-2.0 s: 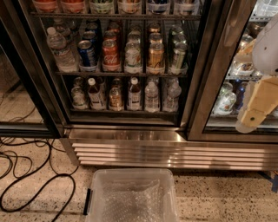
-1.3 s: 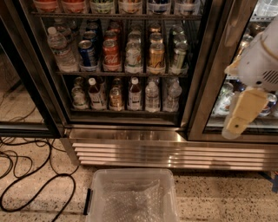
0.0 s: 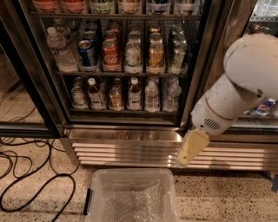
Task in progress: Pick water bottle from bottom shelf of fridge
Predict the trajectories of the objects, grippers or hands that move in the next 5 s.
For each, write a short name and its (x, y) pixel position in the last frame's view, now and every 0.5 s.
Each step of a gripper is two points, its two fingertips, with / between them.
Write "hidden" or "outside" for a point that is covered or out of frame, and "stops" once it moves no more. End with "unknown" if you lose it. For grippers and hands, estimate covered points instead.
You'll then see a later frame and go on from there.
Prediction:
robot gripper: (179, 164)/(192, 114) (167, 171)/(182, 127) (160, 175)/(177, 132) (148, 177)/(169, 138) (140, 175)/(164, 140) (134, 171)/(160, 140) (131, 163)/(158, 136) (129, 160)/(157, 133) (128, 153)/(156, 129) (126, 144)/(155, 125) (128, 135)/(157, 123)

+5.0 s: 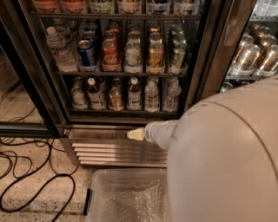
robot gripper: (128, 135)/(157, 123) (129, 131)/(158, 122) (128, 129)/(158, 122) (127, 129)/(157, 122) (127, 127)/(157, 123) (126, 128)/(156, 126) (123, 137)/(154, 135) (124, 136)/(155, 134) (124, 132)/(155, 131) (122, 128)/(153, 127) (122, 122)/(153, 121)

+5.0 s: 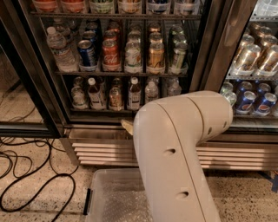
robot gripper: (122, 122)/(153, 121) (125, 117)/(155, 117) (129, 112)/(158, 113) (131, 109)/(160, 110) (133, 107)/(162, 108) (136, 106)/(164, 106) (138, 105)/(166, 106) (141, 103)/(168, 104) (142, 101)/(169, 103) (145, 101)/(170, 102) (145, 100)/(169, 102)

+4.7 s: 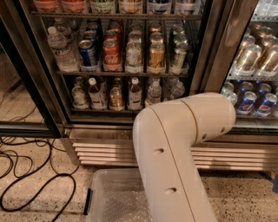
robot gripper: (146, 101)/(170, 102) (145, 100)/(168, 102) (146, 99)/(165, 101) (147, 98)/(163, 100) (147, 98)/(163, 99) (148, 98)/(163, 101) stops

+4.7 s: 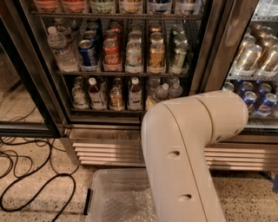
clear plastic water bottle: (158, 98) (158, 96) (157, 93) (157, 93) (158, 94) (159, 96) (162, 103) (165, 109) (168, 118) (166, 128) (165, 136)
robot gripper: (149, 98)/(162, 104) (148, 96)/(162, 102) (148, 94)/(161, 100) (148, 94)/(161, 100) (149, 95)/(162, 102) (151, 97)/(163, 104) (154, 103)/(164, 111) (155, 108)/(166, 117) (157, 116)/(167, 126) (155, 126)/(166, 136) (154, 134)/(164, 145)

